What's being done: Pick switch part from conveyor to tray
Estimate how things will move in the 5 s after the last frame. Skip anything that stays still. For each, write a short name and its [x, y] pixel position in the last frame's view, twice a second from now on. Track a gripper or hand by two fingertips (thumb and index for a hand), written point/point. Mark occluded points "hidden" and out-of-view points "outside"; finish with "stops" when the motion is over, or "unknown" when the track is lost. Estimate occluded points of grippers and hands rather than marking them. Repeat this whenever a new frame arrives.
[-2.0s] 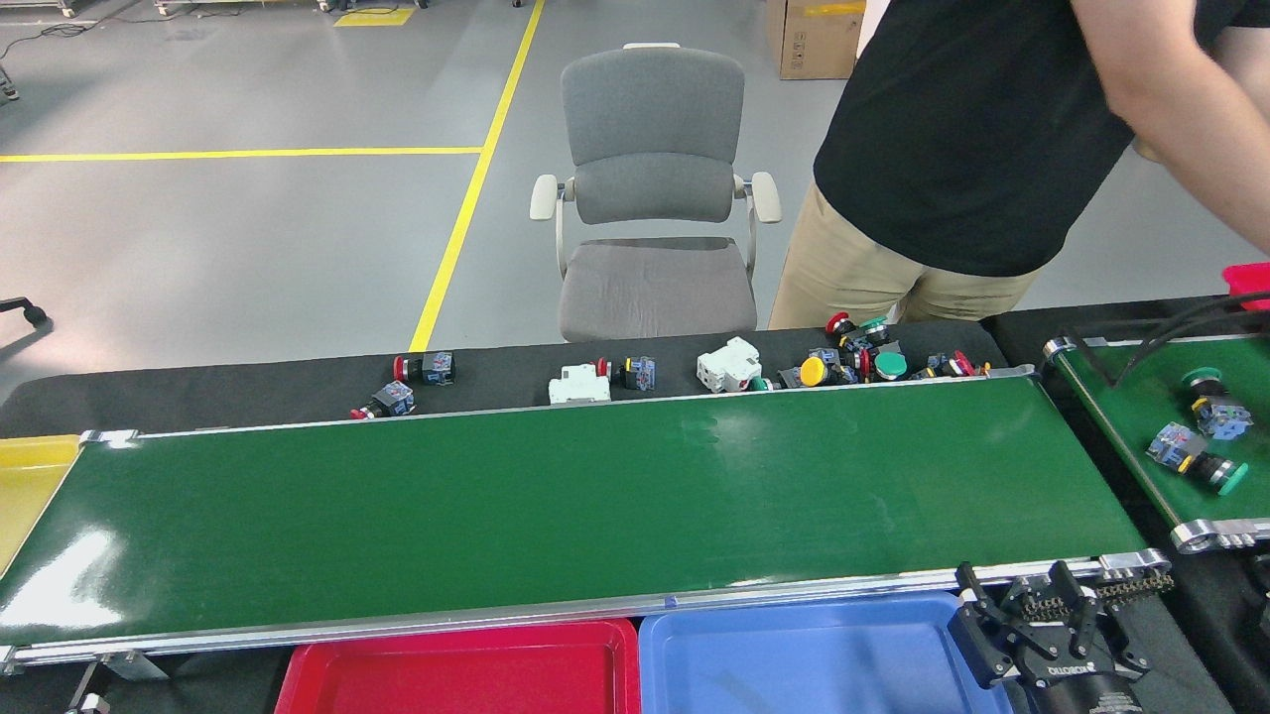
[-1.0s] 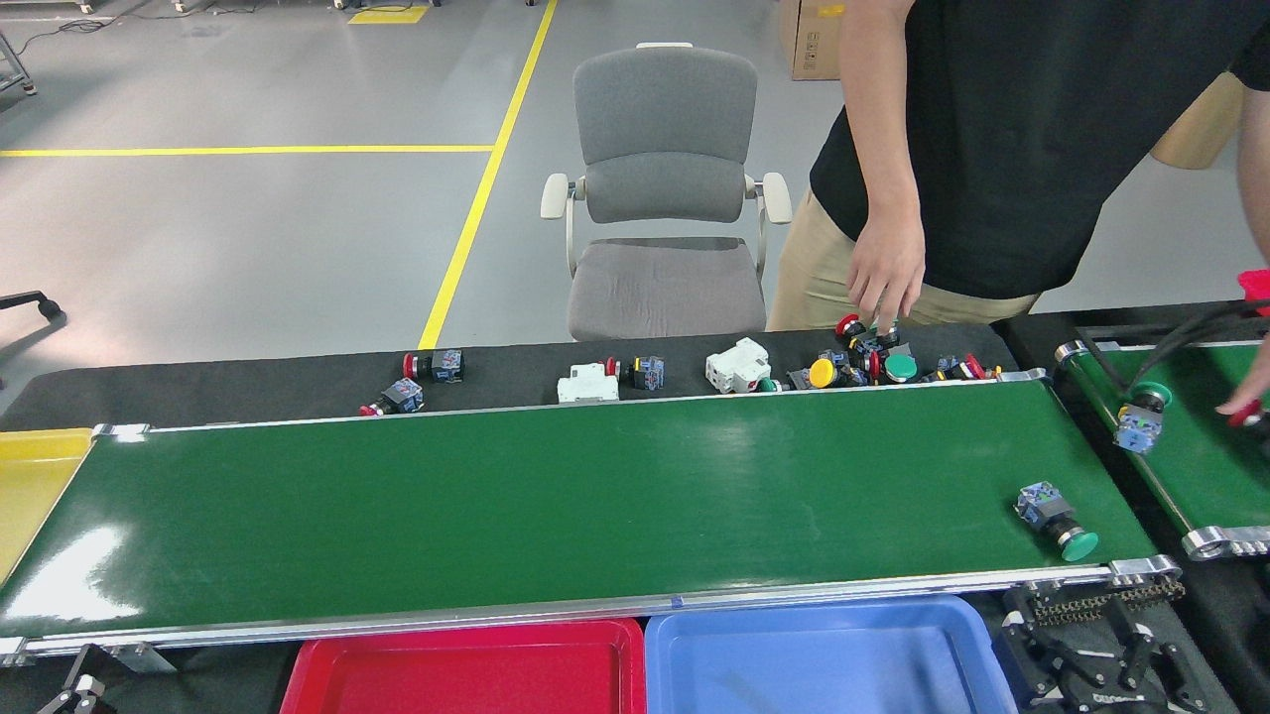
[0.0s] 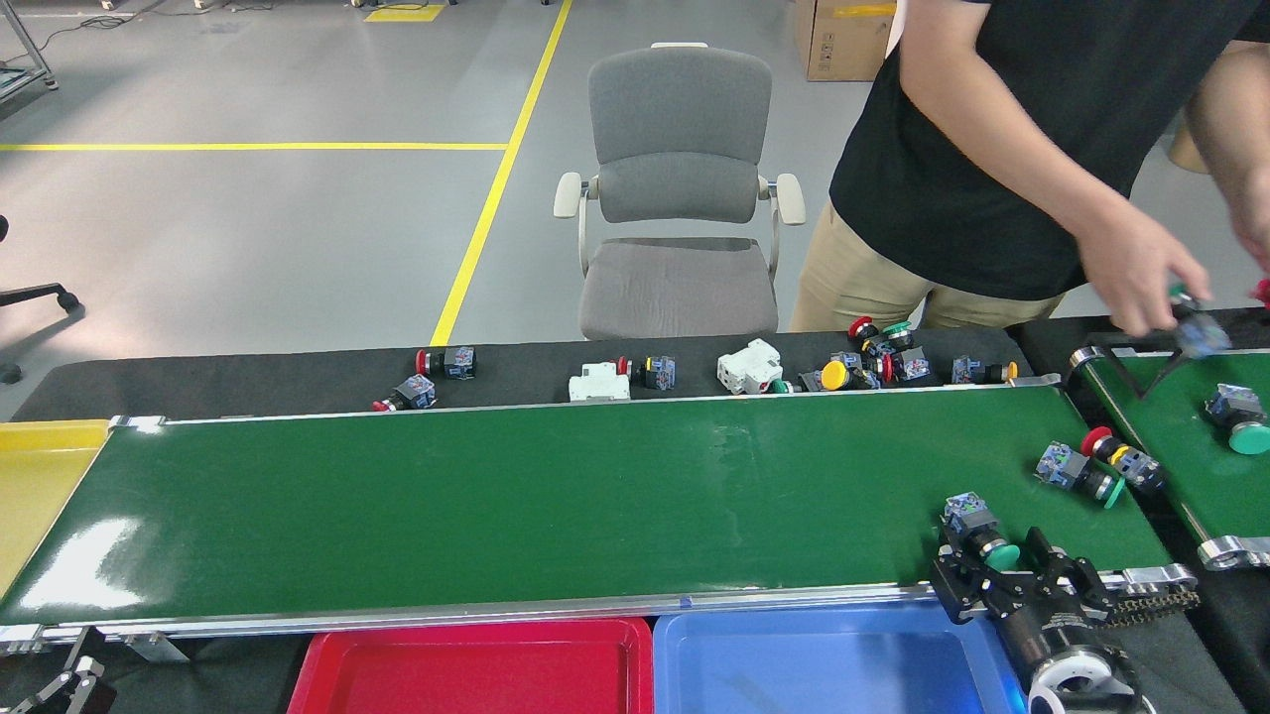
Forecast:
green push-button switch: [978, 532] [899, 544] [711, 595] [588, 705] [589, 710] [589, 710] [589, 710] [592, 710] [600, 708] stops
green push-button switch: [1079, 474] [1046, 477] [1012, 482] [1005, 496] [958, 496] [914, 496] [874, 496] [838, 492] [802, 484] [761, 497] [713, 505]
red push-button switch: [1123, 458] [1089, 469] [1056, 474] [1050, 490] [1004, 490] [959, 490] [920, 490] [886, 489] [856, 488] [808, 482] [690, 520]
green push-button switch: [1238, 418] [1197, 422] [1155, 436] [1133, 486] [1091, 520] [1045, 520] [1005, 520] [977, 521] [953, 518] [917, 516] [876, 516]
green mushroom-button switch: [1193, 323] hidden [1250, 435] [1239, 460] [1164, 466] [1096, 502] [1053, 500] [1020, 500] [990, 502] [956, 502] [912, 500]
white circuit breaker: [750, 367] [752, 367] [794, 357] [960, 319] hidden hidden hidden hidden [1232, 480] [1149, 499] [1088, 504]
white circuit breaker: [599, 383] [603, 383] [610, 382] [635, 381] [635, 381] [635, 380] [640, 373] [647, 373] [658, 373] [668, 373] [671, 373]
red push-button switch: [647, 371] [651, 371] [657, 371] [683, 371] [683, 371] [754, 384] [1239, 478] [1167, 486] [1101, 488] [1061, 489] [1020, 488]
yellow push-button switch: [839, 371] [843, 371] [850, 372] [877, 379] [877, 379] [879, 376] [893, 357] hidden hidden [1254, 492] [1205, 536]
green push-button switch: [889, 339] [893, 339] [899, 342] [940, 342] [1043, 270] [978, 290] [921, 323] hidden hidden hidden hidden
red push-button switch: [869, 337] [871, 337] [879, 340] [913, 349] [915, 349] [915, 349] [916, 349] [926, 353] [938, 356] [948, 360] [950, 361]
green push-button switch: [798, 385] [800, 385] [807, 386] [835, 393] [835, 393] [835, 392] [837, 390] [841, 393] hidden hidden hidden
red push-button switch: [447, 363] [448, 363] [456, 361] [484, 353] [484, 353] [484, 353] [487, 353] [495, 352] [506, 350] [517, 348] [520, 347]
red push-button switch: [407, 397] [409, 395] [416, 393] [444, 385] [444, 385] [445, 385] [447, 384] [455, 382] [466, 379] [477, 377] [480, 377]
yellow push-button switch: [984, 371] [988, 371] [996, 374] [1026, 385] [1026, 385] [1026, 385] [1027, 385] [1037, 387] [1051, 393] [1061, 398] [1064, 399]
red push-button switch: [901, 367] [905, 367] [905, 370] [907, 383] [907, 383] [907, 383] [907, 381] [911, 382] [922, 384] [932, 388] [935, 389]
hand on the left: [1203, 294]/[1167, 327] [1126, 344]/[1107, 372] [842, 310]/[793, 328] [986, 298]/[933, 341] outside [706, 385]/[672, 380] [835, 371]/[846, 401] [867, 377]/[849, 401] outside [1036, 270]/[1016, 294] [978, 369]/[937, 374]
hand on the right: [1258, 268]/[1268, 282] outside [930, 302]/[935, 343] [988, 334]/[975, 383] [1046, 252]/[1019, 302] [953, 296]/[954, 328] [917, 313]/[907, 363] outside outside outside [1026, 369]/[1056, 411]
robot's left gripper: outside/[94, 633] outside/[93, 632] outside/[101, 618] [74, 583]/[167, 586] [77, 603]/[170, 610] [78, 608]/[171, 615] [74, 606]/[168, 610] [85, 596]/[178, 601] [106, 582]/[197, 590] [118, 575]/[208, 585] [130, 574]/[219, 586]
robot's right gripper: [1025, 531]/[959, 529] [957, 520]/[956, 520] [679, 592]/[655, 636] [637, 599]/[593, 686] [1070, 635]/[991, 624] [1070, 601]/[984, 595] [947, 539]/[872, 551] [924, 519]/[851, 533] [905, 497]/[834, 508] [808, 488]/[803, 489] [748, 492]/[747, 493]

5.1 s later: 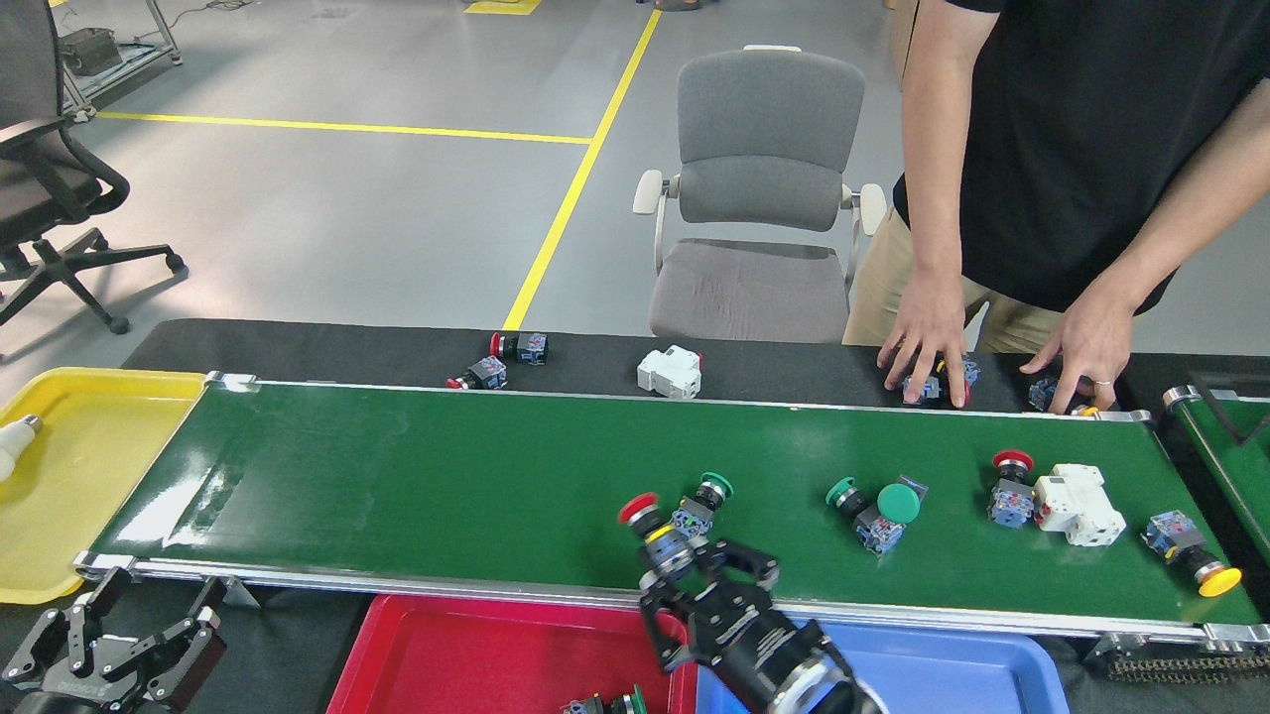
green push-button switch: [701, 506] [660, 510] [612, 509] [566, 506] [534, 506] [531, 536] [492, 649] [485, 646] [475, 653] [459, 664] [462, 659]
red push-button switch: [655, 534] [509, 668] [464, 711] [464, 711] [469, 709] [480, 706] [480, 708] [476, 709] hidden hidden hidden
green push-button switch: [865, 516] [825, 515] [775, 512] [728, 509] [690, 507] [670, 503] [652, 526] [580, 642] [546, 695] [540, 686] [542, 684]
green mushroom-button switch: [901, 500] [861, 498] [810, 495] [762, 492] [723, 488] [696, 481] [679, 504] [607, 628] hidden hidden hidden
white circuit breaker: [1077, 504] [1038, 502] [988, 497] [940, 493] [902, 493] [880, 496] [839, 494] [794, 492] [739, 488] [676, 484] [636, 482]
red push-button switch: [1010, 488] [971, 486] [923, 482] [878, 479] [842, 478] [821, 480] [780, 478] [738, 476] [684, 473] [623, 472] [583, 470]
yellow push-button switch: [1189, 551] [1148, 550] [1095, 544] [1045, 541] [1006, 541] [981, 549] [938, 547] [893, 543] [836, 537] [771, 530] [728, 528]
green push-button switch: hidden [1252, 459] [1199, 475] [1135, 490] [1095, 500] [1078, 509] [1038, 508] [994, 504] [936, 496] [871, 486] [829, 484]
red push-button switch: [950, 361] [1064, 322] [1209, 374] [1217, 464] [1157, 468] [1130, 480] [1089, 478] [1042, 475] [981, 466] [911, 454] [869, 452]
green push-button switch: hidden hidden hidden hidden [1209, 506] [1158, 510] [1118, 509] [1073, 506] [1014, 496] [946, 480] [902, 476]
red push-button switch: [520, 347] [517, 347] [510, 348] [508, 349] [516, 348] [536, 345] [540, 343] [535, 347] [726, 328] [1100, 283] hidden
red push-button switch: [480, 377] [477, 377] [470, 378] [469, 378] [476, 376] [497, 373] [500, 371] [509, 369] [656, 327] [926, 250] hidden
yellow push-button switch: [1064, 399] hidden hidden hidden hidden hidden hidden hidden hidden [1264, 466] [1211, 464]
red push-button switch: [935, 389] [1073, 343] hidden hidden hidden hidden hidden [1228, 530] [1190, 521] [1115, 504] [1071, 502]
red push-button switch: hidden hidden hidden hidden hidden hidden hidden [1266, 460] [1217, 457] [1121, 450] [1075, 443]
hand on the left: [958, 403]/[911, 401] [1087, 309]/[1046, 353] outside outside [793, 351]/[753, 366] [1213, 246]/[1222, 292] [882, 249]/[857, 275] [632, 321]/[600, 319] [670, 331]/[646, 339] [940, 232]/[936, 285] [1244, 283]/[1238, 318]
hand on the right: [1026, 369]/[1056, 411] outside outside outside [1095, 286]/[1089, 303] outside outside [1058, 258]/[1062, 282] [1064, 263]/[1070, 288] [1077, 273]/[1087, 301] outside
robot's left gripper: [130, 574]/[218, 585] [135, 572]/[223, 585] [402, 506]/[468, 558] [502, 502]/[564, 551] [517, 496]/[547, 514] [546, 531]/[548, 532] [426, 587]/[486, 646] [186, 585]/[272, 598] [209, 583]/[293, 601] [440, 513]/[511, 555] [499, 478]/[567, 510]
robot's right gripper: [690, 525]/[677, 534] [617, 573]/[551, 644] [958, 632]/[866, 627] [863, 524]/[780, 539] [747, 494]/[676, 523] [680, 492]/[677, 493] [678, 501]/[677, 501] [607, 609]/[542, 689] [729, 581]/[658, 638] [1083, 648]/[986, 631] [966, 533]/[879, 532]

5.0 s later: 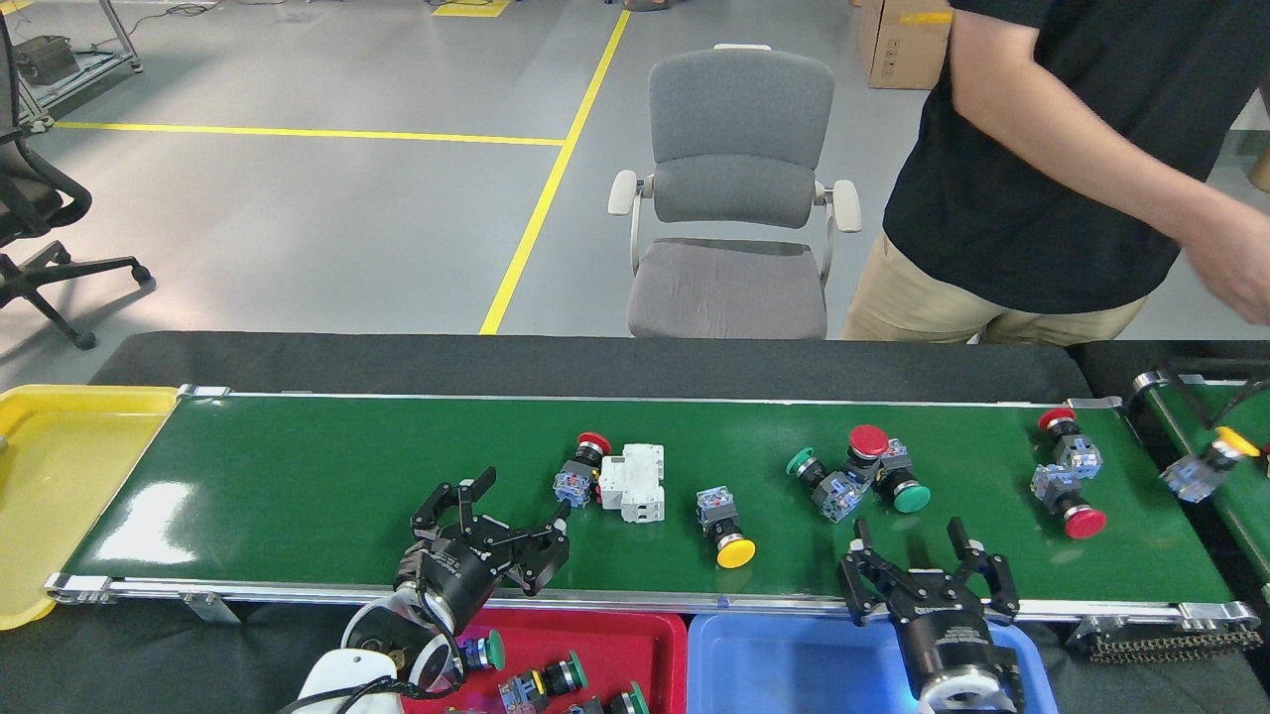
green push-button switch: [609, 706] [611, 706] [628, 703] stops
green push-button switch: [462, 658] [465, 656] [481, 649] [491, 648] [479, 655] [455, 666] stops
green push-button switch: [542, 684] [544, 682] [566, 677] [576, 674] [572, 682] [565, 695] stops
white circuit breaker: [633, 482] [601, 478] [626, 505] [627, 526] [581, 525] [530, 524] [482, 522] [438, 520] [401, 515] [386, 499] [399, 472]
white circuit breaker: hidden [1250, 466] [1231, 501] [1198, 523] [1150, 520] [1096, 513] [1044, 506] [998, 501] [956, 498] [915, 495] [881, 494]
red push-button switch: [579, 470] [549, 468] [549, 525] [517, 581] [462, 622] [419, 675] [406, 689] stops
yellow push-button switch: [724, 528] [688, 525] [700, 532] [694, 536] [647, 534] [596, 532] [547, 530] [502, 527] [466, 521] [444, 520] [442, 526]
green push-button switch: [825, 484] [797, 482] [782, 491] [757, 493] [712, 491] [659, 490] [612, 488] [570, 484] [531, 481] [500, 482] [486, 488]
red push-button switch: [865, 452] [829, 446] [815, 445] [788, 445] [743, 446] [695, 448] [648, 446] [606, 443] [568, 439] [532, 436] [500, 436]
green push-button switch: [899, 476] [865, 474] [850, 475] [846, 469] [722, 514] [510, 603] [462, 623] stops
red push-button switch: hidden hidden hidden hidden hidden [1163, 553] [1119, 546] [1070, 541] [1026, 538] [983, 535] [945, 535]
red push-button switch: hidden hidden hidden hidden hidden hidden hidden [1145, 524] [1103, 523] [1061, 521] [1024, 520]
yellow push-button switch: [1206, 464] [1099, 506] [1088, 522] [1066, 529] [1019, 524] [965, 519] [915, 513] [868, 508] [835, 504] [805, 497] [758, 490]
red push-button switch: [1068, 502] [1031, 500] [1016, 512] [993, 518] [948, 514] [896, 509] [846, 504] [799, 496] [755, 485] [715, 479] [679, 476]
red push-button switch: [1072, 442] [1041, 446] [1032, 457] [1011, 463] [968, 460] [919, 455] [871, 451] [827, 447] [788, 444] [751, 442] [716, 440]
hand on the left: [1268, 288]/[1262, 321] [1183, 268]/[1158, 301] [949, 276]/[926, 296] [966, 277]/[948, 300] [964, 280]/[947, 305] [961, 281]/[943, 307] [951, 278]/[933, 303] [948, 280]/[929, 305] [947, 288]/[926, 313] stops
hand on the right: outside outside [1212, 339]/[1209, 351] [1227, 361]/[1232, 371] [1221, 358]/[1227, 369] [1219, 354]/[1221, 366] stops
robot's left gripper: [499, 477]/[567, 508] [517, 473]/[556, 490] [568, 511]/[573, 515] [456, 565]/[514, 624] [265, 579]/[342, 608] [219, 597]/[303, 613] [293, 530]/[364, 565] [329, 521]/[391, 558] [334, 514]/[393, 544] [364, 526]/[381, 534] [383, 496]/[392, 501]
robot's right gripper: [957, 527]/[870, 526] [909, 500]/[826, 501] [907, 493]/[827, 495] [860, 480]/[858, 480] [772, 508]/[737, 522] [685, 567]/[613, 633] [984, 623]/[888, 608] [925, 537]/[838, 529] [872, 508]/[789, 507] [828, 488]/[820, 488] [761, 482]/[751, 485]

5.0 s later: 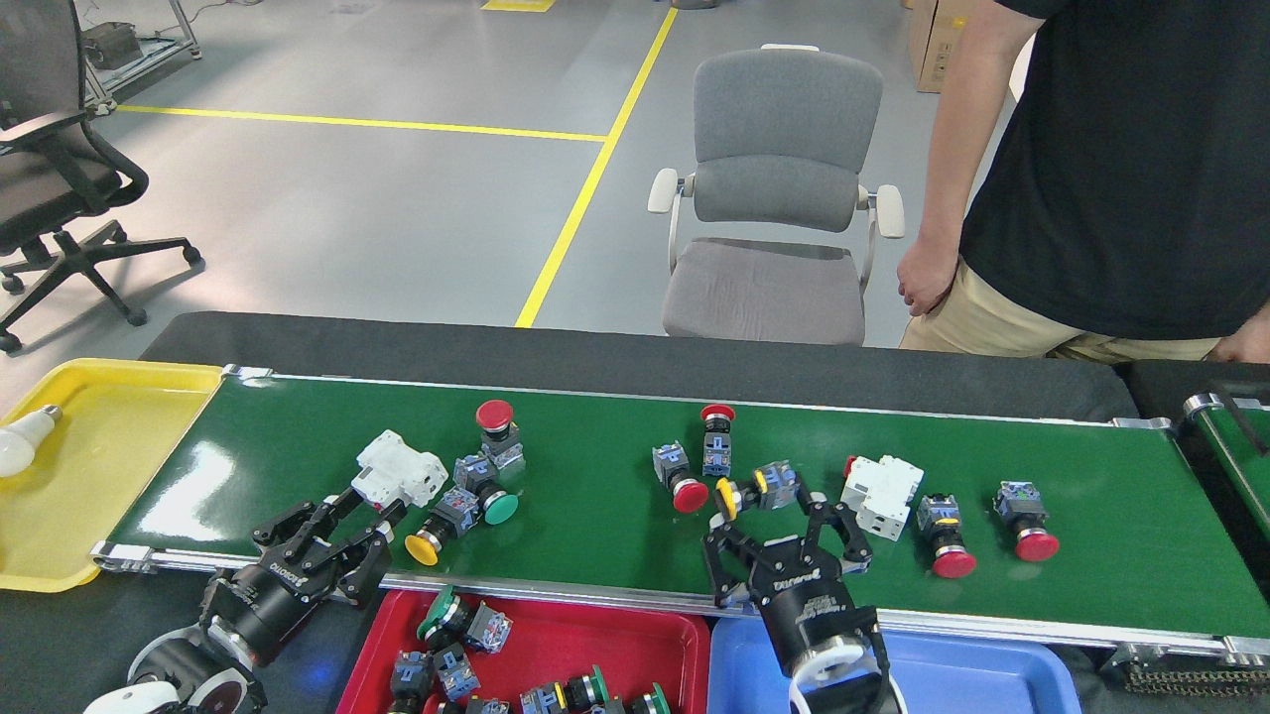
green push-button switch: [450, 668] [449, 668] [446, 670] [446, 672] [455, 669] [465, 664] [468, 660] [466, 661] [445, 669] [432, 672] [424, 670]
white circuit breaker: [399, 472] [418, 472] [534, 517] [754, 615] [789, 662] [798, 696] [800, 694] [797, 693] [779, 688] [770, 686] [766, 688]
white circuit breaker: [881, 494] [836, 490] [792, 487] [750, 486] [719, 484] [690, 481] [655, 477] [612, 472] [544, 474] [489, 475] [446, 477]
red push-button switch: [411, 686] [409, 686] [406, 688] [406, 690] [413, 687] [421, 683] [425, 680] [422, 681] [402, 687] [389, 696] [387, 703]
yellow push-button switch: [442, 526] [401, 524] [354, 524] [312, 522] [282, 515] [257, 506] [229, 497] [189, 493] [112, 513] [45, 537] [20, 543]
green push-button switch: [486, 488] [443, 485] [397, 484] [355, 483] [326, 476] [301, 469] [275, 463] [237, 460] [163, 473] [91, 487] [50, 495]
red push-button switch: [500, 436] [458, 433] [415, 431] [376, 431] [350, 425] [326, 417] [301, 412] [263, 408] [192, 421] [123, 444] [80, 466]
green push-button switch: [464, 621] [463, 621] [460, 622] [460, 625] [468, 623] [477, 620] [480, 617] [477, 617] [456, 624] [435, 631] [426, 634]
red push-button switch: [945, 535] [896, 530] [849, 527] [807, 524] [772, 523] [739, 521] [702, 517] [655, 511] [586, 511] [529, 512] [486, 513]
red push-button switch: [1024, 520] [976, 516] [931, 512] [888, 510] [855, 510] [824, 509] [788, 504] [741, 495] [624, 555] [505, 642] [494, 640]
yellow push-button switch: [758, 490] [639, 625] [638, 673] [638, 674] [646, 674] [654, 674] [657, 672] [654, 672] [635, 672] [624, 674] [621, 675]
red push-button switch: [679, 476] [636, 473] [593, 472] [552, 471] [522, 467] [494, 463] [463, 457] [422, 453] [354, 460] [353, 507] [394, 602]
red push-button switch: [716, 440] [675, 438] [634, 436] [595, 435] [566, 431] [540, 428] [511, 424] [470, 421] [404, 425] [349, 430] [306, 436]
hand on the left: [945, 294]/[921, 315] [942, 292]/[916, 313] [937, 289]/[911, 311] [937, 289]/[911, 311] [949, 291]/[922, 312] [962, 292]/[934, 314] [966, 296]/[941, 318] [962, 296]/[936, 318] [930, 292]/[905, 312] [906, 288]/[882, 308] [903, 288]/[879, 308]
hand on the right: [1215, 353]/[1216, 365] [1206, 352]/[1210, 364] [1198, 350]/[1203, 361] [1198, 349]/[1203, 360] [1214, 356]/[1219, 367] [1229, 364]/[1235, 374] [1234, 367]/[1240, 377] [1230, 365]/[1236, 375] [1192, 348]/[1200, 358] [1165, 337]/[1175, 347] [1161, 335]/[1172, 346]
robot's left gripper: [383, 496]/[392, 501] [393, 492]/[402, 497] [499, 515]/[508, 523] [719, 625]/[750, 675] [748, 622]/outside [338, 540]/[421, 565] [312, 554]/[396, 576] [393, 461]/[466, 475] [334, 459]/[396, 456] [342, 470]/[348, 470] [415, 607]/[483, 663]
robot's right gripper: [761, 482]/[751, 485] [665, 589]/[591, 655] [1060, 559]/[965, 549] [1256, 673]/[1145, 640] [1176, 636]/[1075, 624] [923, 539]/[842, 554] [821, 494]/[745, 513] [743, 484]/[739, 485] [650, 510]/[629, 525] [579, 563]/[513, 644] [1110, 542]/[1013, 531]

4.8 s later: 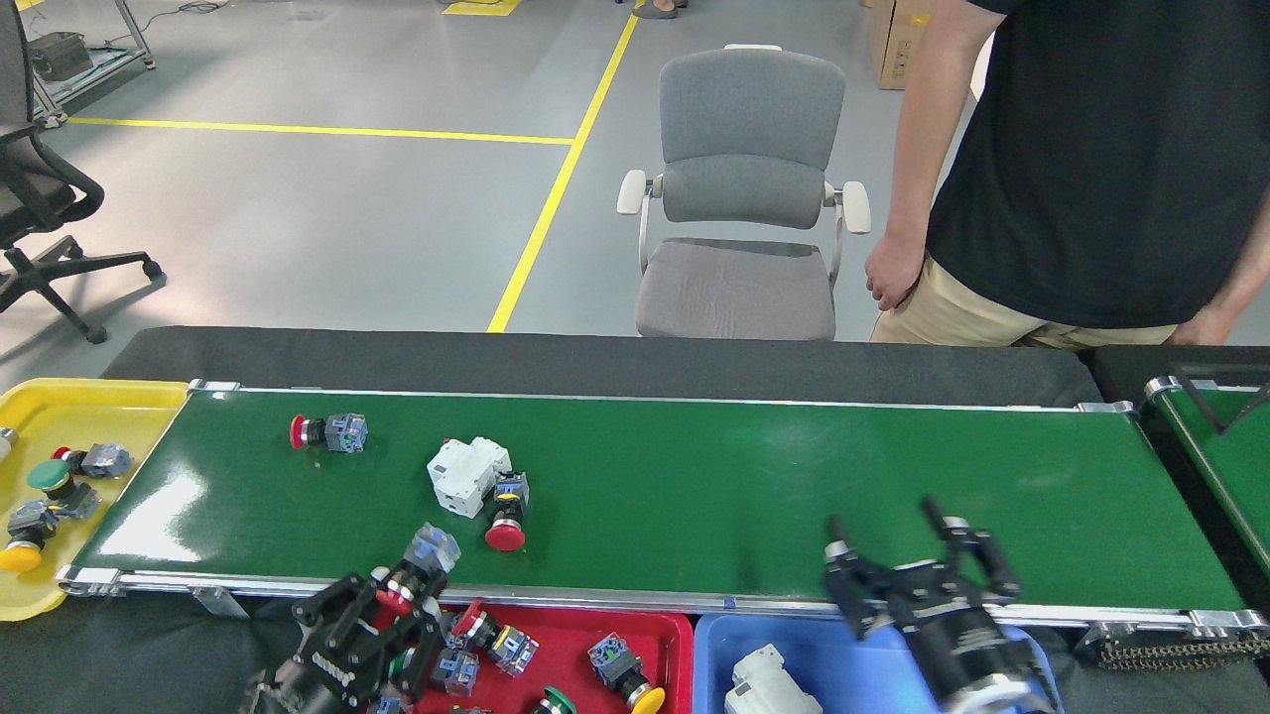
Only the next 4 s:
green push-button switch: [439, 668] [405, 673] [403, 684] [387, 696] stops
red push-button switch: [468, 712] [496, 710] stops
white circuit breaker: [770, 688] [760, 688] [749, 686] stops
white circuit breaker: [468, 474] [413, 482] [353, 488] [286, 504] [245, 504] [210, 504] [177, 502] [138, 503] [98, 504]
red push-button switch: [393, 700] [379, 706] [368, 712] hidden hidden hidden hidden hidden hidden
yellow push-button switch: [28, 535] [8, 553] hidden hidden hidden hidden hidden hidden hidden
green push-button switch: [60, 488] [35, 504] [15, 525] hidden hidden [4, 553] stops
red push-button switch: [91, 462] [63, 472] [39, 489] [8, 512] [8, 512] [9, 510] stops
green push-button switch: [431, 631] [418, 639] [405, 644] [385, 656] [385, 656] [388, 655] stops
red push-button switch: [508, 512] [453, 516] [393, 523] [324, 537] [286, 540] [313, 584] [386, 666] [420, 668] [427, 664]
red push-button switch: [496, 639] [492, 643] [479, 648] [461, 658] [460, 658] [464, 658] [483, 660] stops
yellow push-button switch: [625, 674] [615, 676] [604, 680] [585, 682] [585, 682] [589, 681] stops
red push-button switch: [417, 567] [363, 651] hidden hidden hidden hidden hidden hidden hidden
red push-button switch: [329, 432] [272, 443] [212, 454] [141, 472] [99, 473] [58, 479] [59, 466] stops
hand on the left: [911, 290]/[887, 309] [890, 285]/[866, 305] [851, 278]/[827, 300] [828, 272]/[806, 294] [829, 272]/[807, 294] [833, 273]/[811, 295] [835, 275]/[812, 297] [788, 260]/[767, 281] [648, 282]/[634, 304]
hand on the right: [1171, 339]/[1181, 349] [1146, 329]/[1158, 341] [1097, 320]/[1113, 330] [1068, 308]/[1084, 315] [1070, 307]/[1086, 317] [1075, 310]/[1090, 319] [1077, 313]/[1091, 323] [1028, 318]/[1047, 328] [933, 315]/[936, 329]
robot's left gripper: [414, 551]/[432, 560] [367, 620]/[440, 667] [201, 649]/[297, 654] [271, 574]/[358, 583] [246, 534]/[288, 535] [285, 552]/[296, 553] [345, 637]/[417, 684] [148, 656]/[246, 656] [162, 654]/[258, 653]
robot's right gripper: [893, 506]/[807, 529] [1162, 588]/[1060, 570] [1158, 580]/[1056, 568] [1110, 575]/[1015, 573] [1104, 595]/[1010, 594] [1104, 611]/[1010, 610] [1103, 611]/[1008, 610] [1112, 609]/[1017, 604] [1112, 600]/[1017, 594]

